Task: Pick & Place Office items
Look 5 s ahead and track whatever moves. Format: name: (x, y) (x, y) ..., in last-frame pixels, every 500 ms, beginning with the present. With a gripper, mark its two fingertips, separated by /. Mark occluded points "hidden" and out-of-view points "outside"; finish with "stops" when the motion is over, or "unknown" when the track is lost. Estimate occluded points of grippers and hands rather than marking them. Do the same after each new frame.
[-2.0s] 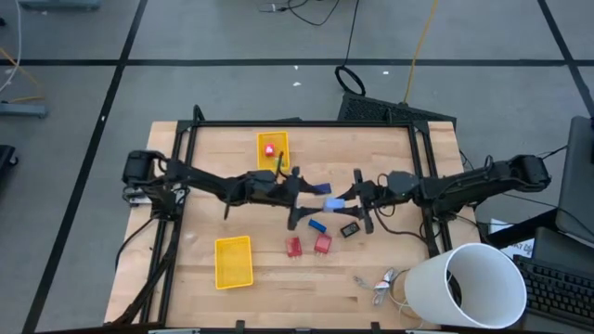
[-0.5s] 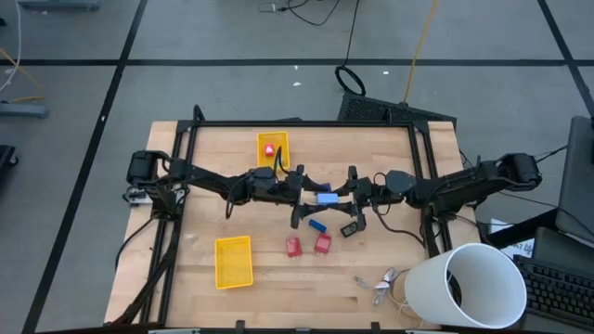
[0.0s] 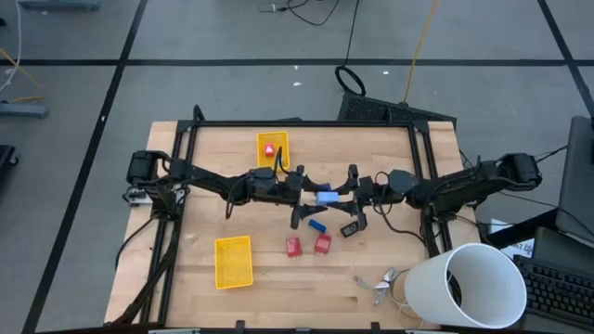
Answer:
light blue box: (327, 198) (327, 196) (323, 193) (298, 171) (286, 163) (274, 155) (267, 151) (268, 156) (273, 157) stops
robot's left gripper: (328, 191)/(327, 208) (328, 195)/(327, 204) (322, 191)/(322, 199) (298, 170)/(300, 177) (282, 161)/(285, 167) (270, 153)/(274, 156) (265, 156)/(270, 159) (265, 157)/(270, 159) (262, 154)/(274, 161) (273, 155)/(281, 165) (271, 157)/(278, 170)
robot's right gripper: (327, 203)/(326, 194) (326, 202)/(325, 194) (329, 206)/(328, 194) (341, 206)/(339, 194) (341, 206)/(339, 194) (341, 206)/(339, 194) (342, 204)/(340, 193) (342, 204)/(340, 193) (342, 204)/(340, 193) (342, 205)/(340, 195) (325, 222)/(325, 210)

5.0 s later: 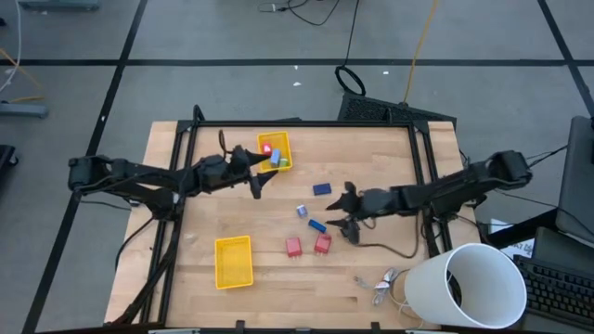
small blue and white eraser: (302, 211) (302, 211) (302, 210) (303, 209) (303, 210) (304, 210) (306, 203) (309, 197) stops
robot's left gripper: (271, 157)/(278, 170) (271, 157)/(278, 170) (271, 157)/(278, 170) (271, 157)/(278, 170) (271, 157)/(278, 170) (271, 158)/(277, 169) (271, 158)/(277, 169) (278, 174)/(281, 189) (294, 187)/(294, 208) (309, 189)/(309, 208) (309, 191)/(309, 204)
robot's right gripper: (325, 222)/(325, 210) (305, 220)/(306, 204) (300, 214)/(300, 199) (300, 211)/(301, 197) (301, 220)/(302, 207) (302, 216)/(303, 207) (302, 214)/(302, 206) (308, 202)/(309, 194) stops

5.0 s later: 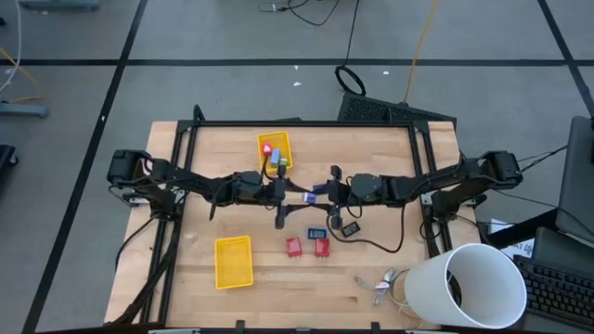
small blue and white eraser: (309, 198) (310, 199) (308, 185) (292, 171) (269, 156) (263, 157) (264, 160) stops
robot's left gripper: (309, 191)/(309, 204) (310, 192)/(310, 201) (307, 181)/(309, 190) (294, 169)/(296, 177) (266, 151)/(272, 156) stops
robot's right gripper: (308, 204)/(308, 196) (309, 205)/(309, 196) (315, 208)/(316, 194) (323, 208)/(323, 194) (321, 206)/(322, 192) (321, 206)/(322, 193) (321, 206)/(322, 193) (321, 216)/(321, 202) (317, 249)/(315, 232) (320, 255)/(319, 237) (324, 262)/(321, 244)

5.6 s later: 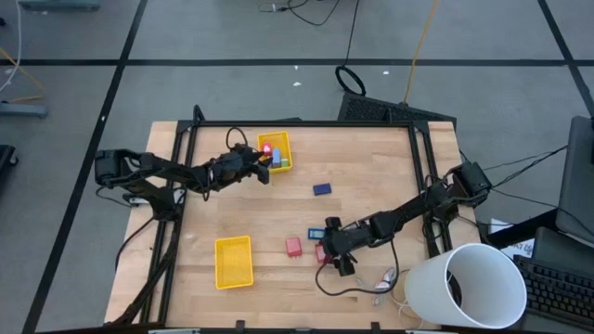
red stamp box: (323, 253) (321, 232) (320, 211) (321, 198) (318, 196) (318, 196) (318, 196) (319, 196) (319, 195) (319, 195) (309, 185)
robot's left gripper: (265, 153)/(273, 158) (269, 159)/(276, 163) (291, 178)/(293, 186) (300, 190)/(302, 204) (300, 188)/(303, 204) (300, 185)/(304, 200) (314, 188)/(319, 205) (319, 184)/(324, 201) (319, 185)/(323, 202) (320, 190)/(322, 197) (319, 185)/(321, 192)
robot's right gripper: (324, 261)/(320, 245) (320, 251)/(317, 234) (318, 219)/(319, 201) (319, 205)/(322, 188) stops

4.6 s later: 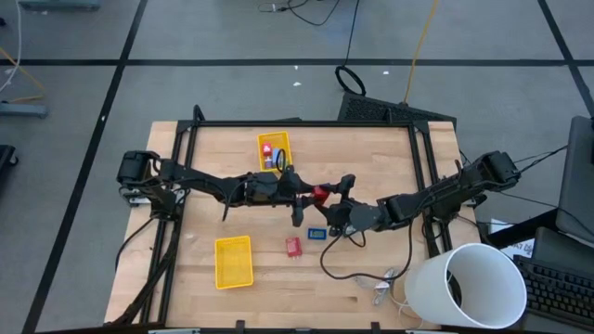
red stamp box: (319, 195) (307, 182) (295, 170) (287, 161) (282, 155) (279, 154) (277, 152) (278, 150) (280, 148) stops
robot's left gripper: (320, 190)/(322, 197) (317, 181)/(319, 188) (297, 166)/(300, 171) (287, 156)/(290, 160) (280, 145)/(284, 148) (277, 145)/(281, 146) (276, 148)/(280, 149) (275, 148)/(280, 150) (272, 147)/(282, 150) (279, 144)/(286, 149) (282, 156)/(286, 168)
robot's right gripper: (315, 204)/(319, 187) (317, 203)/(323, 184) (332, 205)/(339, 185) (336, 212)/(340, 192) (336, 209)/(339, 190) (334, 205)/(338, 186) (334, 206)/(337, 187) (335, 204)/(338, 186) (335, 204)/(338, 186) (334, 204)/(337, 186) (334, 224)/(332, 206)

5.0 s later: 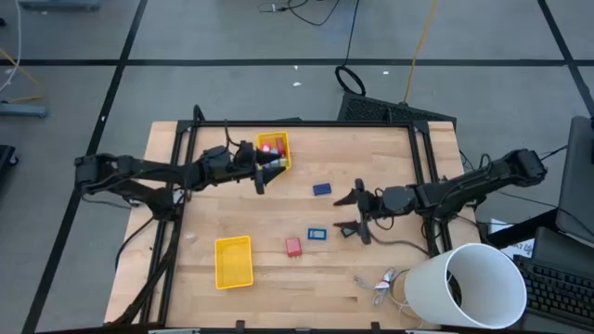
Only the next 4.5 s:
red stamp box: (293, 247) (293, 248) (293, 248) (293, 250) (293, 251) (293, 251) (295, 241) (306, 206) (312, 187) (311, 184)
robot's left gripper: (282, 156)/(286, 168) (274, 159)/(279, 171) (273, 160)/(279, 171) (273, 160)/(279, 171) (273, 160)/(279, 171) (273, 160)/(279, 171) (273, 160)/(279, 172) (280, 167)/(286, 177) (293, 176)/(297, 185) (309, 184)/(313, 198)
robot's right gripper: (334, 224)/(332, 206) (312, 245)/(309, 227) (295, 254)/(293, 235) (299, 260)/(294, 241) (297, 259)/(293, 243) (298, 258)/(294, 243) (300, 251)/(296, 236) (310, 213)/(311, 198) (316, 195)/(320, 181) (314, 193)/(318, 179)

